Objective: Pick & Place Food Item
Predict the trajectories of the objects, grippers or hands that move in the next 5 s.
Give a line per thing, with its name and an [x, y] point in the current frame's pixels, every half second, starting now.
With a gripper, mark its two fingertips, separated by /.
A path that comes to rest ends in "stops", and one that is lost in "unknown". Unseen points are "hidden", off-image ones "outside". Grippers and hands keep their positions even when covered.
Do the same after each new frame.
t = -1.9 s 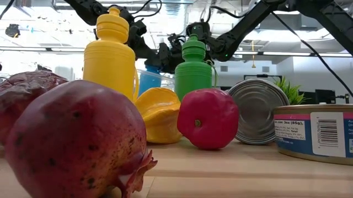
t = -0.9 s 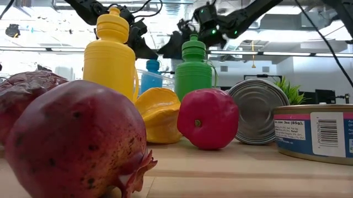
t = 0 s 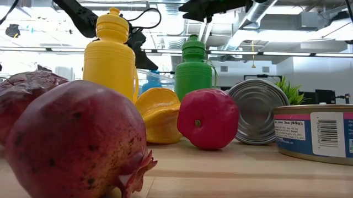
green water bottle: [194, 86] [194, 86] [194, 86] [194, 86] [194, 86] [194, 86] [194, 86] [199, 76] [185, 44] [166, 48] [161, 74]
robot's left gripper: [158, 69]/[158, 68] [156, 71]/[158, 70] [152, 31]/[155, 26] [178, 11]/outside [208, 25]/[208, 6] [204, 39]/[205, 26] [203, 39]/[204, 32] [204, 36]/[205, 34] outside [158, 26]/[160, 26] [167, 43]/[169, 43]
robot's right gripper: [178, 8]/[182, 15] [179, 12]/[183, 19] outside/[200, 5] outside outside/[235, 1] outside/[238, 0] outside/[238, 0] outside/[238, 0] outside/[238, 2] outside/[237, 6] outside/[238, 6]

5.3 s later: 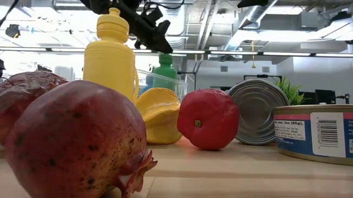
green water bottle: [164, 80] [164, 90] [160, 92] [155, 92] stops
neon red water bottle: hidden hidden hidden hidden hidden hidden hidden hidden hidden [197, 87] [204, 51]
robot's left gripper: [171, 52]/[173, 52] [172, 65]/[174, 65] [171, 65]/[174, 64] [169, 61]/[176, 58] [160, 22]/[167, 15] [155, 17]/[161, 9] [155, 18]/[161, 10] [155, 19]/[161, 11] [155, 20]/[161, 12] [160, 15]/[164, 4] [164, 0]/outside
robot's right gripper: outside/[238, 6] outside/[238, 6] outside/[238, 6] outside/[238, 7] [235, 30]/[236, 42] [238, 80]/[237, 87] [229, 109]/[230, 109] [210, 99]/[212, 98] [212, 122]/[214, 118] [217, 85]/[217, 86] [229, 52]/[229, 56]

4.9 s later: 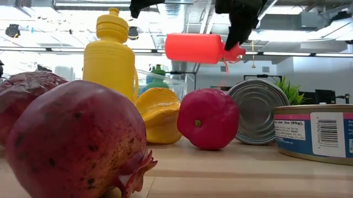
neon red water bottle: [202, 48] [210, 59] [218, 70] [223, 79] [214, 76] [205, 74] [198, 73] [198, 82] [197, 91] stops
robot's left gripper: outside [166, 7]/outside [164, 0]/outside [159, 7]/outside [159, 7]/outside [159, 7]/outside [160, 7]/outside [158, 2]/outside outside outside outside
robot's right gripper: [225, 51]/[226, 55] [254, 66]/[250, 68] [268, 39]/[262, 46] [246, 66]/[235, 60] [230, 62]/[216, 56] [222, 55]/[206, 51] [212, 51]/[196, 46] [206, 60]/[190, 56] [207, 70]/[193, 68] [208, 75]/[192, 73] [209, 79]/[191, 74]

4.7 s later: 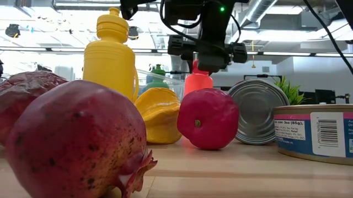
neon red water bottle: [198, 92] [199, 94] [199, 93] [200, 88] [201, 90] [196, 102] hidden hidden hidden hidden hidden
robot's right gripper: [208, 76]/[192, 73] [209, 79]/[191, 74] [216, 80]/[199, 76] [213, 67]/[198, 65] [213, 69]/[198, 67] [214, 73]/[194, 67] [199, 52]/[182, 36] [172, 20]/[192, 29] [176, 72]/[198, 77] [172, 101]/[192, 104] [178, 128]/[199, 130]

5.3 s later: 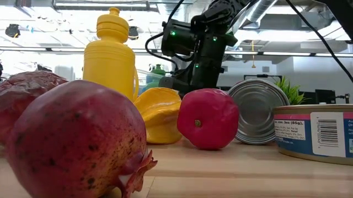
neon red water bottle: hidden hidden [183, 86] [197, 83] [190, 76] [188, 68] [186, 64] [182, 66] [184, 71] [197, 65] [203, 68]
robot's left gripper: outside outside outside outside [169, 11]/outside [172, 31]/[172, 15] [187, 35]/[190, 22] [185, 35]/[190, 25] [171, 41]/[174, 31] [182, 65]/[187, 58] [189, 65]/[194, 56]
robot's right gripper: [187, 130]/[195, 131] [197, 108]/[197, 108] [202, 49]/[202, 49] [203, 18]/[203, 18] [187, 28]/[187, 28] [182, 8]/[182, 8] [178, 1]/[178, 1] outside [190, 13]/[190, 13] [181, 2]/[181, 2] [180, 13]/[180, 13]

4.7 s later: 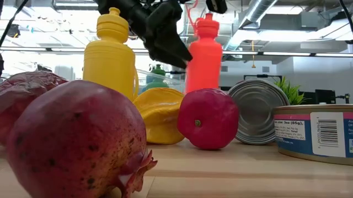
neon red water bottle: [204, 63] [202, 71] [183, 82] [190, 89] [201, 92] [200, 94] [200, 91] [199, 85] [205, 86] [203, 95] [193, 97]
robot's left gripper: [188, 64]/[193, 56] [188, 65]/[193, 56] [178, 78]/[182, 70] [169, 77]/[173, 68] [150, 21]/outside outside [129, 2]/outside stops
robot's right gripper: [181, 2]/[181, 2] [180, 21]/[180, 21] [176, 28]/[176, 28] [183, 33]/[183, 33] [195, 44]/[195, 44] [209, 35]/[209, 35] [208, 45]/[208, 45] [206, 30]/[206, 30] [205, 36]/[205, 36] [201, 53]/[201, 53] [192, 54]/[192, 54]

